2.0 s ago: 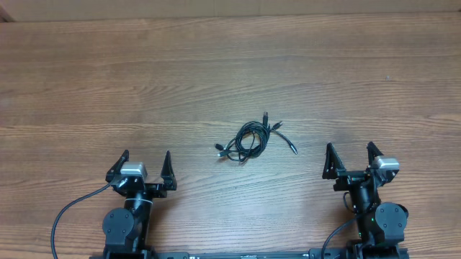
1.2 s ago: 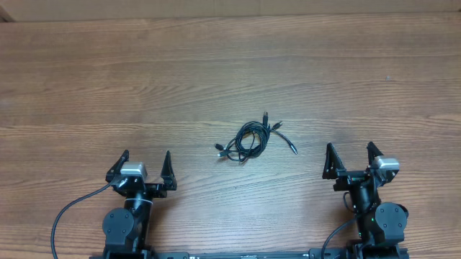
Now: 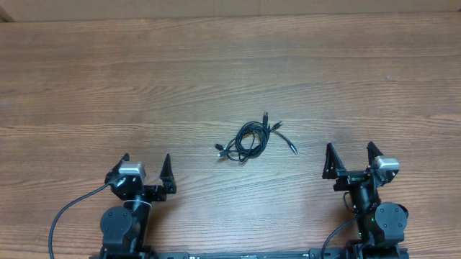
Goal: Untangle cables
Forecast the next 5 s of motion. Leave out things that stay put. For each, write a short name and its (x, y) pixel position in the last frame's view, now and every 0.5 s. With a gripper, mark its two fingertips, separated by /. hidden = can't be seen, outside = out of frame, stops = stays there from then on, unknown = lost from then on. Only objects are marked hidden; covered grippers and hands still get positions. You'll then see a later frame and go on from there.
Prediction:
robot's left gripper: (129, 155)/(167, 155) (126, 144)/(165, 143) (138, 141)/(175, 141) (148, 133)/(183, 130) (183, 123)/(212, 125) (204, 119)/(233, 125) (220, 118)/(243, 129) (232, 120)/(249, 129) (238, 126)/(250, 134) (230, 133)/(245, 142) (232, 118)/(248, 128)

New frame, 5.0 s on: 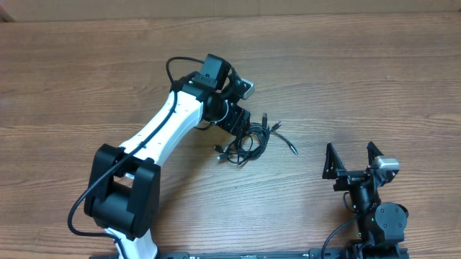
tangled black cable bundle: (253, 141) (253, 141) (253, 141) (254, 137) (256, 135) (261, 132) (271, 135) (279, 142) (282, 141) (283, 136) (281, 145)
robot's left gripper: (232, 118)/(248, 128) (231, 126)/(247, 136) (231, 131)/(246, 140) (242, 130)/(242, 130) (243, 131)/(244, 131) (251, 125)/(251, 125) (260, 125)/(261, 125) (273, 137)/(274, 137) (275, 138)/(276, 138) (257, 129)/(270, 128) (238, 107)/(253, 109)
robot's right gripper: (331, 145)/(368, 144) (331, 145)/(368, 144) (331, 145)/(368, 144) (330, 145)/(366, 144) (319, 153)/(348, 152) (309, 150)/(337, 153) (301, 136)/(314, 136) (294, 141)/(302, 142) (289, 146)/(291, 146) (291, 142)/(291, 142) (286, 142)/(297, 148)

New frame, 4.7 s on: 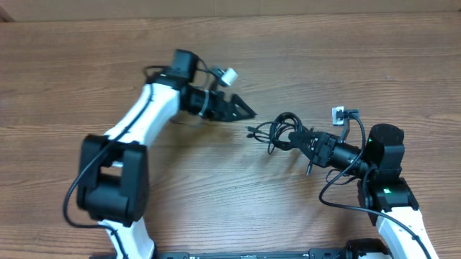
tangled black cable bundle: (284, 134) (279, 152) (276, 163) (276, 163) (276, 163) (276, 163) (276, 162) (275, 161) (275, 160) (274, 160) (285, 144)
robot's left gripper: (238, 113)/(253, 113) (245, 119)/(264, 124) (258, 138)/(280, 156) (269, 142)/(287, 159) (272, 158)/(288, 171) (277, 163)/(290, 173) (274, 137)/(293, 150) (271, 157)/(291, 166) (273, 163)/(285, 168) (278, 166)/(279, 166) (286, 127)/(287, 127)
robot's right gripper: (291, 135)/(291, 135) (291, 144)/(304, 152) (323, 141)/(338, 155) (352, 138)/(366, 158) (352, 138)/(366, 158) (352, 138)/(366, 158) (352, 138)/(366, 158) (353, 142)/(368, 162) (354, 142)/(368, 162) (352, 141)/(367, 162) (328, 143)/(340, 154)

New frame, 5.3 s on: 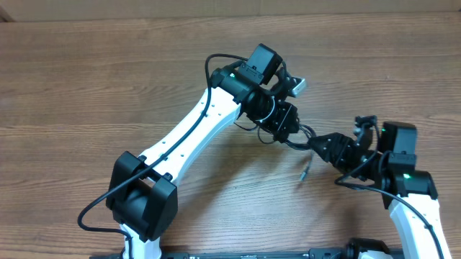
tangled black cable bundle: (292, 135) (300, 135) (303, 137) (297, 123) (282, 112) (269, 106) (286, 101) (291, 103) (292, 105) (265, 119) (254, 119)
robot's left gripper: (297, 130)/(298, 130) (308, 131)/(309, 131) (300, 119)/(300, 120) (277, 110)/(277, 110) (255, 105)/(256, 105) (263, 97)/(263, 97) (284, 94)/(284, 94) (288, 89)/(288, 89) (290, 88)/(290, 88) (249, 76)/(249, 76) (218, 80)/(218, 80)
robot's right gripper: (310, 142)/(321, 150) (305, 143)/(313, 151) (321, 164)/(321, 164) (333, 155)/(334, 155) (331, 132)/(336, 136) (303, 136)/(313, 148) (301, 126)/(310, 137) (293, 127)/(305, 127) (294, 132)/(298, 129) (296, 161)/(296, 161) (313, 138)/(328, 145)

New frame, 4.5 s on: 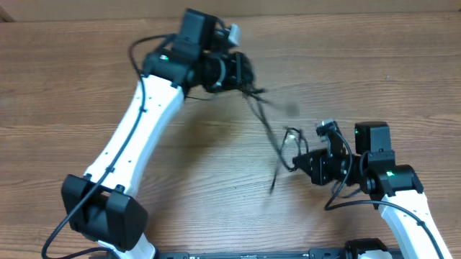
tangled black cable bundle: (265, 119) (254, 119) (243, 119) (240, 125) (225, 136) (225, 136) (225, 136) (225, 136) stops
robot's left gripper: (249, 76)/(249, 76) (218, 80)/(218, 80) (228, 77)/(228, 77) (225, 91)/(232, 93) (203, 90)/(225, 97) (175, 101)/(194, 100) (196, 83)/(201, 82) (191, 124)/(196, 124) (172, 134)/(177, 134) (170, 131)/(181, 129) (166, 115)/(182, 111)
robot's right gripper: (296, 161)/(296, 161) (313, 138)/(328, 145) (313, 133)/(329, 144) (309, 135)/(325, 143) stops

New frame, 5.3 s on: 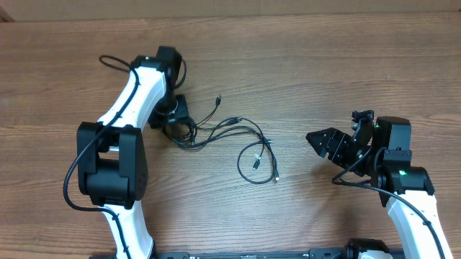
tangled black cable bundle: (221, 137) (222, 137) (245, 136) (262, 139) (267, 147) (270, 151) (272, 168) (272, 170) (270, 157) (272, 158) (274, 160)
robot's left gripper: (162, 129)/(180, 125) (170, 124)/(170, 124) (210, 85)/(210, 85) (246, 104)/(246, 104) (256, 112)/(256, 112) (259, 113)/(259, 114) (261, 105)/(265, 108) (253, 109)/(264, 119) (252, 104)/(264, 115) (236, 94)/(236, 94) (237, 84)/(249, 90)
robot's right gripper: (309, 137)/(325, 146) (309, 137)/(325, 146) (305, 133)/(318, 136) (289, 127)/(305, 120) (280, 127)/(286, 124) (284, 133)/(284, 133) (282, 149)/(282, 149) (276, 130)/(276, 130) (266, 109)/(266, 109) (269, 112)/(276, 109) (313, 137)/(330, 142)

